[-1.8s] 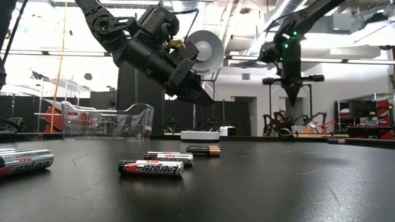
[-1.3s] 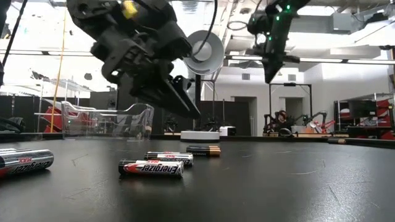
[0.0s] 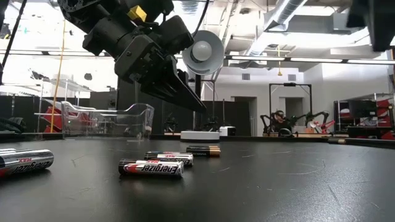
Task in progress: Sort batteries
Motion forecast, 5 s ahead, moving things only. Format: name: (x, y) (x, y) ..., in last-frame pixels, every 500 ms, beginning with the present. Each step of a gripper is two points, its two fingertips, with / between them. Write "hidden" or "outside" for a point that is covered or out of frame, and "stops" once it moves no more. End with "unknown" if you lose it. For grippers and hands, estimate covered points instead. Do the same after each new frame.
left gripper: (204, 112)/(206, 109) (202, 113)/(205, 110) (201, 114)/(204, 112) (200, 116)/(203, 113) (199, 117)/(202, 114) stops

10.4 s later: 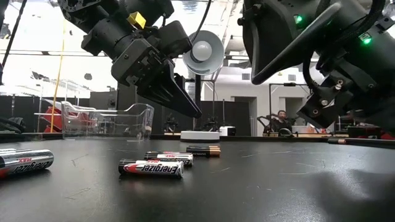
black and copper battery: hidden hidden hidden (350, 147) (307, 114) (273, 70) hidden hidden hidden hidden hidden
left gripper: (199, 118)/(202, 115) (199, 118)/(202, 115) (199, 118)/(202, 115) (199, 118)/(202, 114) (199, 117)/(202, 113) (199, 110)/(202, 107) (191, 80)/(195, 77) (160, 56)/(164, 53) (130, 32)/(132, 29) (111, 19)/(113, 16) (112, 15)/(115, 12)
right gripper: outside outside (381, 156)/(390, 161) (346, 150)/(364, 157) (304, 116)/(313, 120) (265, 66)/(269, 68) (235, 30)/(238, 33) outside outside outside outside

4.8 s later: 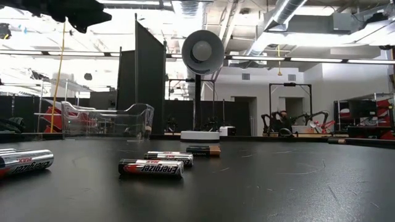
left gripper: (110, 20)/(112, 17) (115, 9)/(118, 6) outside outside outside outside outside outside outside outside (142, 81)/(146, 80)

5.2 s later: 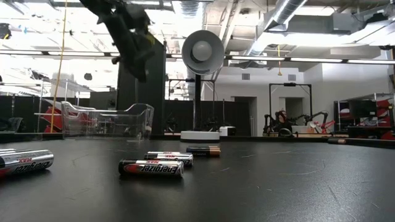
black and copper battery: (144, 76) (137, 100) (134, 108) (134, 117) (130, 133) (124, 135) stops
left gripper: (142, 81)/(146, 80) (135, 103)/(139, 103) (132, 110)/(136, 110) (134, 111)/(141, 110) (135, 111)/(147, 110) (157, 80)/(165, 78) (177, 59)/(184, 57) (178, 56)/(184, 54) (175, 55)/(181, 53) (167, 51)/(174, 48) (153, 46)/(159, 43)
right gripper: outside outside outside outside outside outside outside (291, 52)/(301, 51) (305, 90)/(312, 89) (317, 117)/(321, 117) (318, 119)/(321, 118)

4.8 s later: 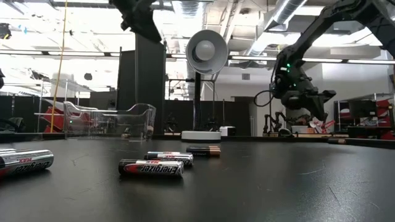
clear plastic bin: hidden hidden hidden hidden hidden hidden (364, 116) (328, 115) (305, 116) (301, 116) (301, 116)
left gripper: (156, 43)/(162, 40) (147, 51)/(153, 47) (149, 50)/(155, 46) (151, 49)/(157, 45) (153, 48)/(159, 43) stops
right gripper: (322, 121)/(325, 120) (311, 114)/(314, 113) outside outside outside outside (325, 112)/(329, 110) (269, 116)/(273, 115) (249, 116)/(253, 115) (266, 96)/(272, 98) (280, 82)/(287, 85)

